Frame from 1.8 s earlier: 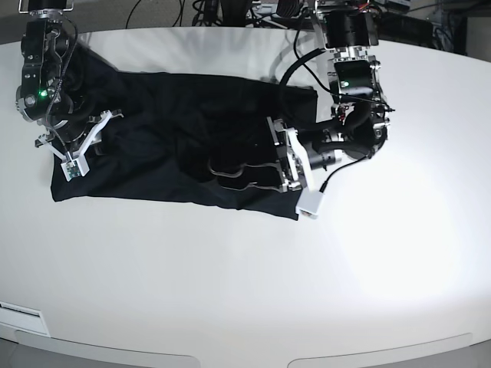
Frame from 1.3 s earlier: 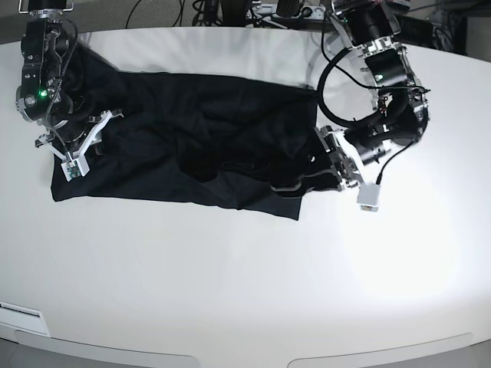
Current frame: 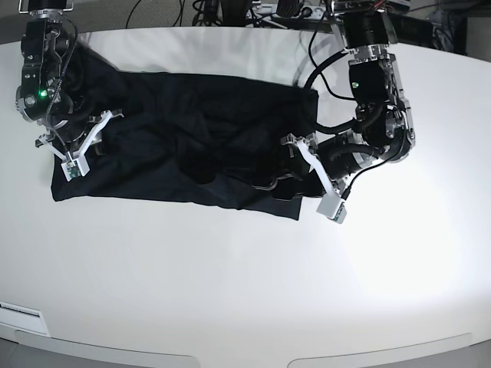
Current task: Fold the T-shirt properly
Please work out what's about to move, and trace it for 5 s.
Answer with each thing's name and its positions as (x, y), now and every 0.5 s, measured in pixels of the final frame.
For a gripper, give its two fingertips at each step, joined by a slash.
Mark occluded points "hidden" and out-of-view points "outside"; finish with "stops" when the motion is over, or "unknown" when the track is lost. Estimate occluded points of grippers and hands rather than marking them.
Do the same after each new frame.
robot's left gripper: (271, 197)/(253, 183) (295, 193)/(276, 179) (278, 185)/(259, 169) (259, 176)/(259, 175) (239, 147)/(238, 146) (230, 121)/(224, 104) (173, 76)/(174, 47) (265, 165)/(265, 165) (221, 123)/(221, 122) (190, 119)/(190, 118) (264, 165)/(263, 165)

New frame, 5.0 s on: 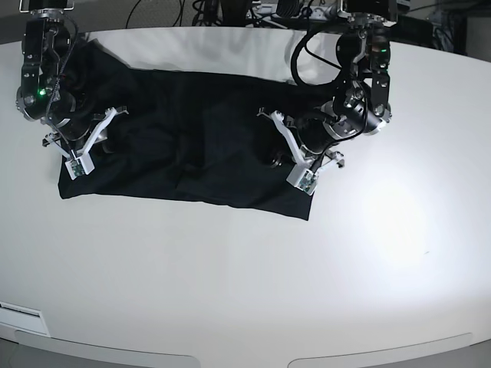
black T-shirt: (188, 136) (190, 138) (194, 139) (198, 140) (161, 152) (125, 165) (104, 179) (128, 187) (132, 180) (141, 170) (152, 154)
robot's left gripper: (264, 165)/(263, 165) (274, 159)/(274, 158) (279, 158)/(279, 158) (279, 158)/(279, 158) (278, 157)/(277, 157) (280, 183)/(280, 182) (311, 156)/(310, 155) (307, 150)/(306, 150) (291, 168)/(291, 168) (209, 203)/(208, 202) (202, 181)/(201, 181)
robot's right gripper: (123, 136)/(113, 140) (122, 182)/(97, 194) (70, 152)/(52, 148) (125, 139)/(108, 142) (151, 132)/(148, 134) (110, 156)/(106, 157) (59, 184)/(55, 185) (94, 188)/(91, 190) (96, 180)/(93, 182) (102, 168)/(99, 170) (102, 170)/(99, 172)

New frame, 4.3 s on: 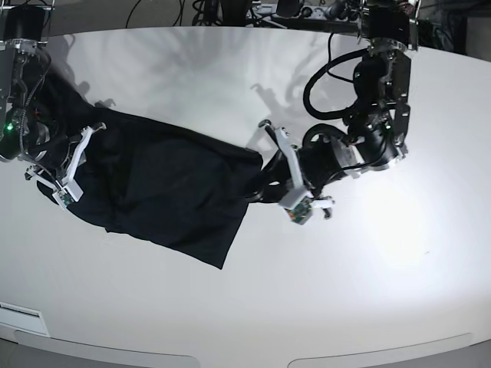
black T-shirt: (137, 176) (147, 160) (158, 144) (173, 134) (194, 141) (212, 141) (221, 140) (233, 146) (242, 145) (249, 136) (249, 136)
robot's left gripper: (241, 193)/(241, 192) (199, 193)/(198, 192) (214, 142)/(214, 142) (211, 101)/(211, 100) (211, 107)/(211, 106) (210, 107)/(210, 106) (214, 119)/(214, 119) (207, 139)/(206, 138) (296, 237)/(295, 237) (318, 225)/(317, 224) (310, 199)/(310, 199)
robot's right gripper: (101, 169)/(98, 171) (102, 168)/(99, 170) (102, 172)/(99, 174) (123, 172)/(120, 174) (165, 163)/(163, 167) (208, 167)/(206, 171) (229, 141)/(227, 144) (243, 150)/(231, 172) (298, 56)/(286, 81) (306, 73)/(294, 100) (286, 120)/(285, 122)

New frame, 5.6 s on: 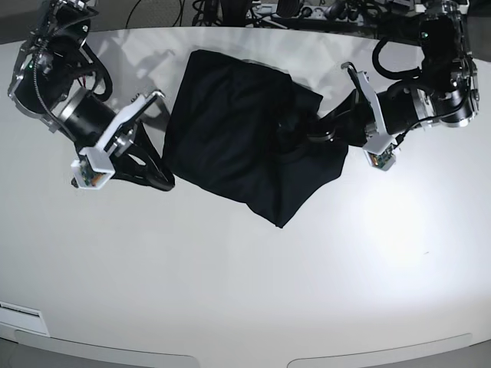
black T-shirt: (249, 136) (249, 136) (249, 136) (248, 140) (250, 150) (255, 162) (257, 163) (261, 186) (257, 187) (252, 181) (252, 181)
robot's left gripper: (310, 139)/(309, 139) (311, 115)/(311, 115) (257, 79)/(256, 79) (250, 76)/(250, 76) (315, 146)/(315, 146) (307, 184)/(306, 183) (262, 79)/(262, 78) (305, 164)/(304, 164) (317, 208)/(317, 208) (296, 159)/(295, 158) (314, 63)/(313, 63)
robot's right gripper: (177, 181)/(176, 182) (135, 135)/(134, 136) (222, 176)/(221, 177) (233, 203)/(232, 204) (202, 172)/(201, 173) (185, 190)/(184, 191) (222, 233)/(221, 234) (216, 191)/(216, 192) (197, 153)/(196, 154) (140, 171)/(140, 171) (96, 84)/(95, 84)

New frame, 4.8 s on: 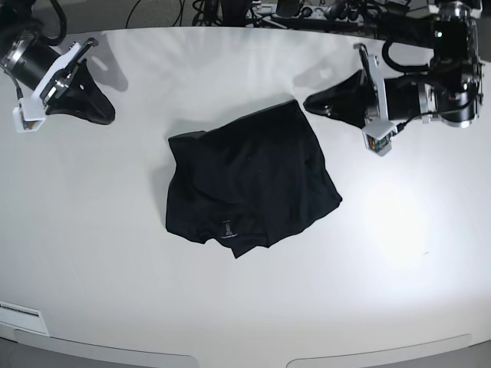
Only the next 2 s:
robot's left gripper: (307, 108)/(307, 108) outside outside (343, 3)/(342, 3) (292, 13)/(292, 13)
robot's right gripper: (112, 119)/(112, 120) (100, 23)/(99, 23) outside outside (189, 3)/(188, 3)

